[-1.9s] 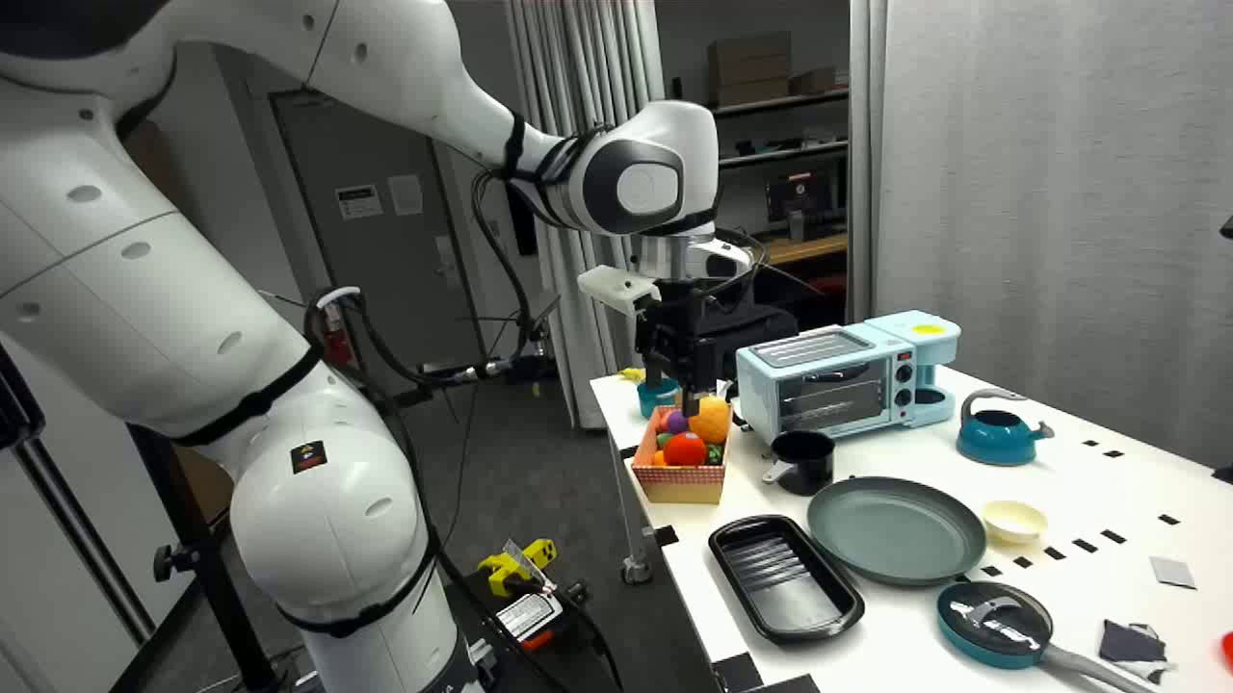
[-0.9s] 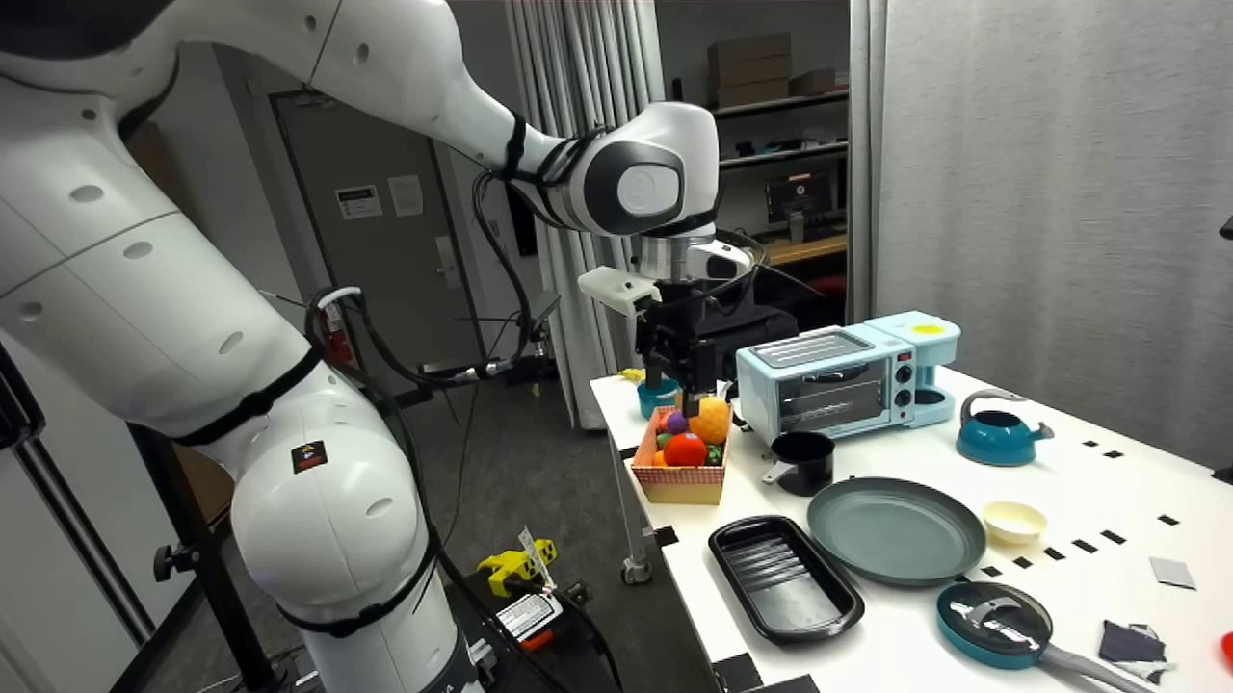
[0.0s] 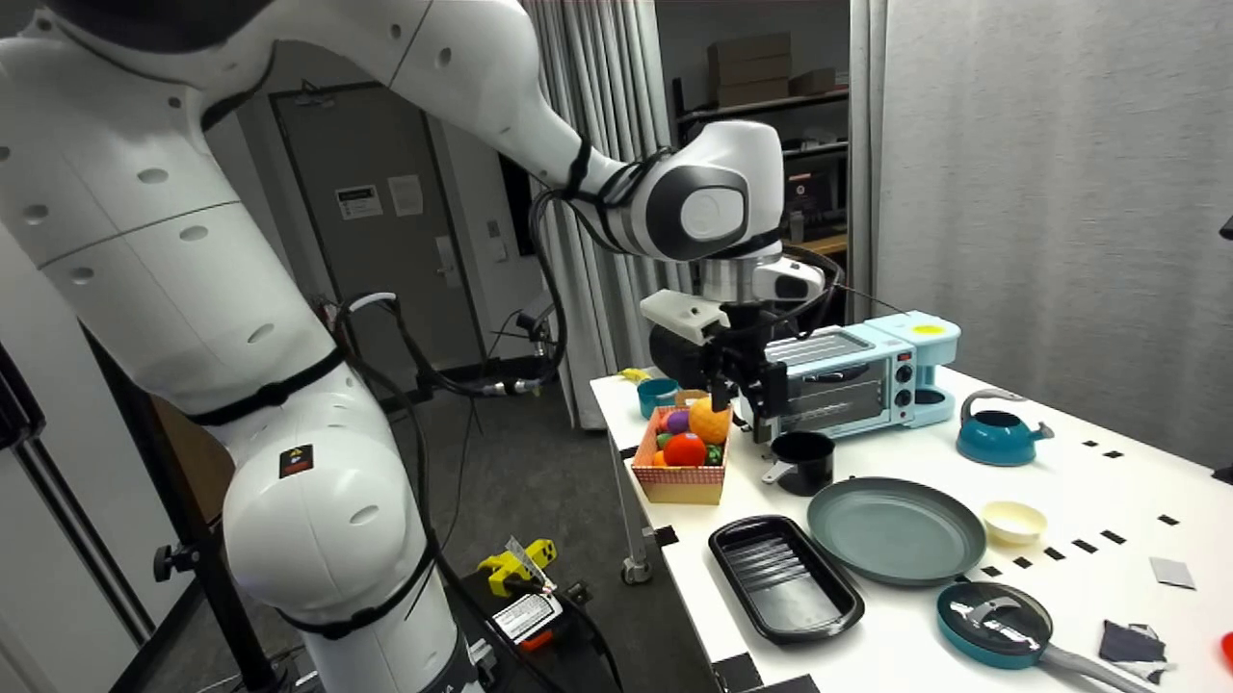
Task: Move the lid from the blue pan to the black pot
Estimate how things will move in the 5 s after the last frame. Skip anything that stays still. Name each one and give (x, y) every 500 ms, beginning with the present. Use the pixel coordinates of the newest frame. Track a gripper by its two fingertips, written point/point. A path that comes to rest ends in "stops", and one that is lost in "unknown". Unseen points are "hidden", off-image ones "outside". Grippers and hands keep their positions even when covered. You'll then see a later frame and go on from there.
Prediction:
gripper: (762, 439)/(723, 411) (856, 463)/(807, 434) (890, 468)/(839, 440) (890, 468)/(838, 440) (898, 480)/(845, 453) (933, 519)/(874, 492) (970, 545)/(908, 515) (1006, 563)/(940, 531) (1020, 596)/(953, 560) (1026, 610)/(960, 573) (1015, 620)/(977, 596)

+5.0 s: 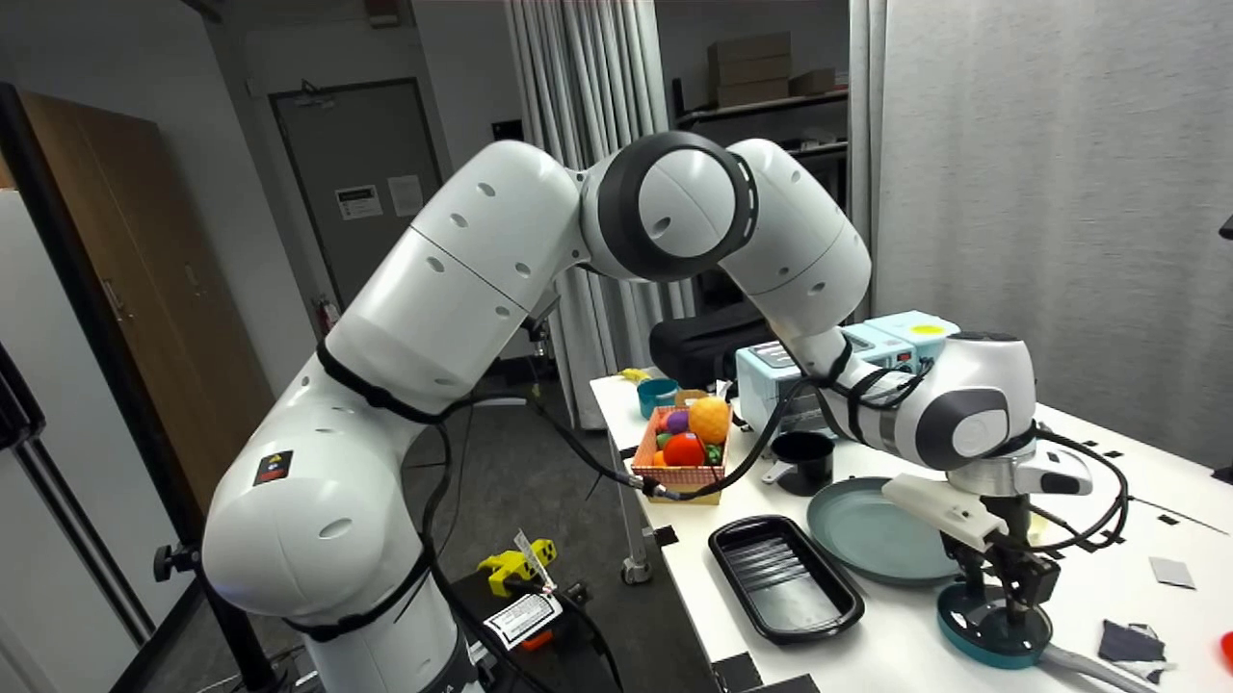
glass lid: (994, 616) (992, 594) (981, 538) (947, 492) (867, 465) (812, 447) (791, 442) (790, 438) (803, 441) stops
gripper: (1015, 620)/(977, 596) (1009, 608)/(998, 601) (1019, 559)/(1008, 553) (951, 474)/(940, 470) (862, 452)/(853, 449) (811, 440)/(803, 438) (787, 436)/(779, 434) (795, 427)/(787, 426) (811, 432)/(804, 430) stops

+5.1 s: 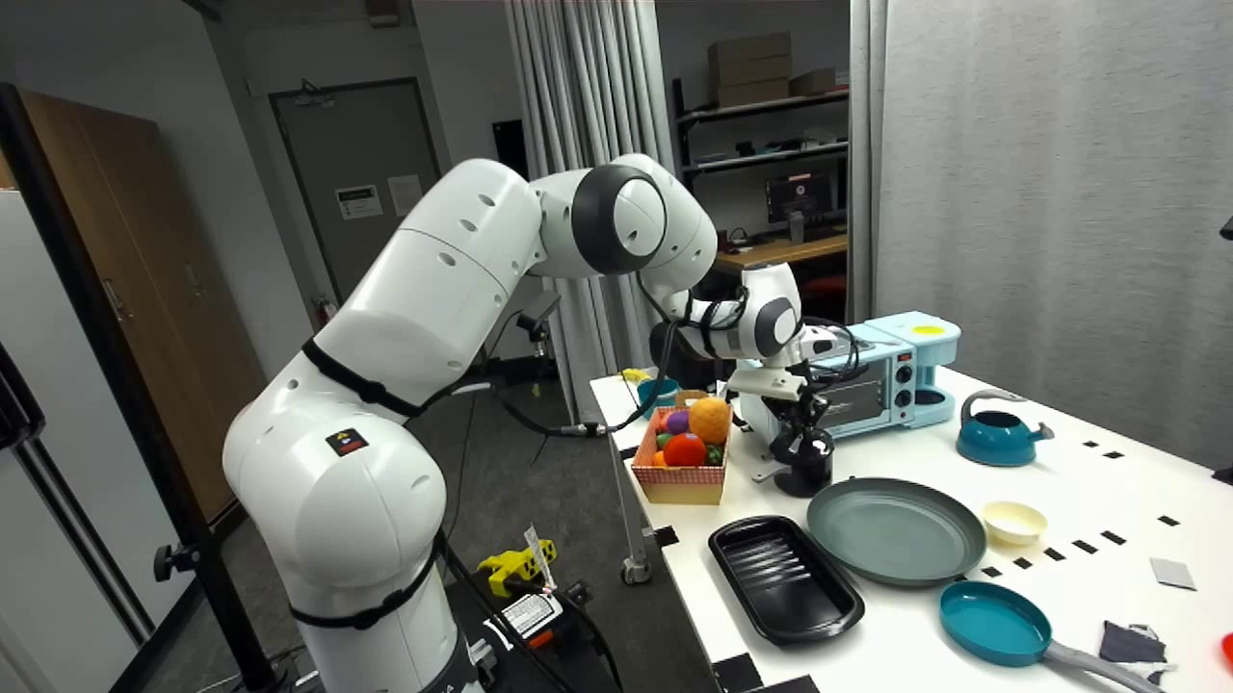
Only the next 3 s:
gripper: (808, 437)/(800, 436) (825, 440)/(794, 434) (861, 443)/(817, 432) (900, 439)/(850, 426) (919, 436)/(861, 421) stops

